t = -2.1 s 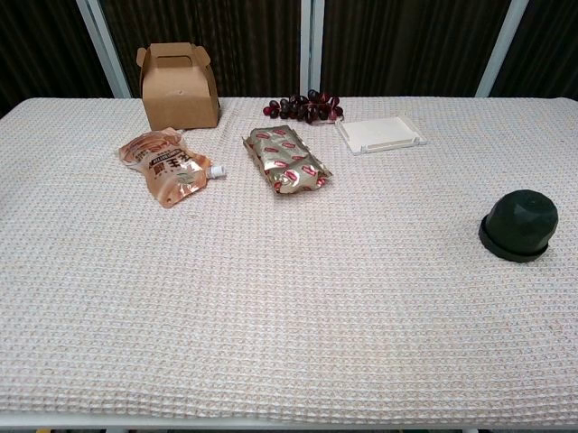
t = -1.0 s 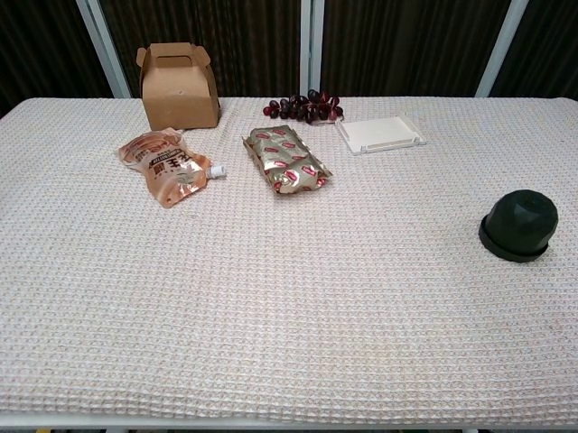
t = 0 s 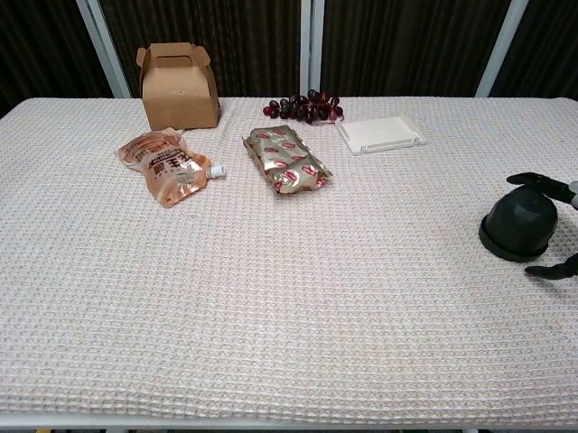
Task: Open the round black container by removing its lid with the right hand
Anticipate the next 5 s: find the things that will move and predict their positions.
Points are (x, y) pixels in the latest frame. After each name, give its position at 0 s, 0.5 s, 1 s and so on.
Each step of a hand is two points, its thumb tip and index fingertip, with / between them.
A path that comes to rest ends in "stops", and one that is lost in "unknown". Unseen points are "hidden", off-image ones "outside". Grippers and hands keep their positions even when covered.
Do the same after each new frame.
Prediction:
black dome-shaped lid: (521, 222) (521, 222) (521, 221) (522, 218) (527, 214) (536, 208) (530, 136) (533, 94) (506, 103) (449, 170) (462, 29)
round black container base: (513, 236) (513, 236) (513, 236) (515, 232) (519, 227) (527, 222) (514, 153) (516, 113) (493, 124) (443, 186) (451, 50)
right robot hand: (526, 270)/(508, 180) (518, 259)/(507, 171) (516, 260)/(503, 175) (518, 256)/(505, 175) (523, 252)/(506, 185) (532, 246)/(515, 187) (517, 179)/(515, 111) (520, 143)/(515, 69) (502, 149)/(495, 72) (452, 211)/(428, 144) (454, 83)/(441, 17)

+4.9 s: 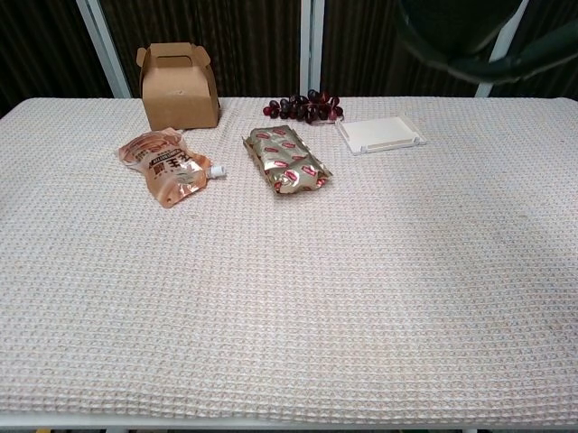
black dome-shaped lid: (459, 11) (483, 145) (380, 191) (395, 191) (477, 164) (442, 175) (496, 129) (439, 158) (529, 158) (490, 193) (490, 211)
round black container base: (447, 32) (477, 161) (376, 208) (391, 208) (471, 180) (436, 191) (487, 148) (433, 174) (522, 174) (486, 207) (485, 224)
right robot hand: (450, 67)/(438, 0) (485, 188)/(461, 123) (389, 236)/(355, 164) (402, 234)/(372, 167) (479, 205)/(455, 140) (447, 216)/(423, 148) (495, 174)/(479, 101) (443, 201)/(418, 131) (531, 200)/(508, 135) (494, 230)/(470, 171) (496, 247)/(470, 186)

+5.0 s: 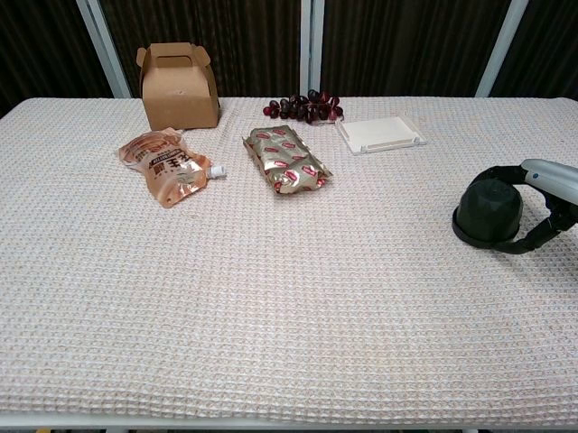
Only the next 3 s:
black dome-shaped lid: (490, 210) (492, 218) (492, 218) (492, 218) (491, 206) (508, 195) (549, 210)
right robot hand: (495, 246)/(470, 187) (506, 252)/(473, 175) (496, 245)/(462, 168) (498, 242)/(466, 171) (493, 227)/(467, 160) (512, 209)/(491, 138) (559, 205)/(543, 130)

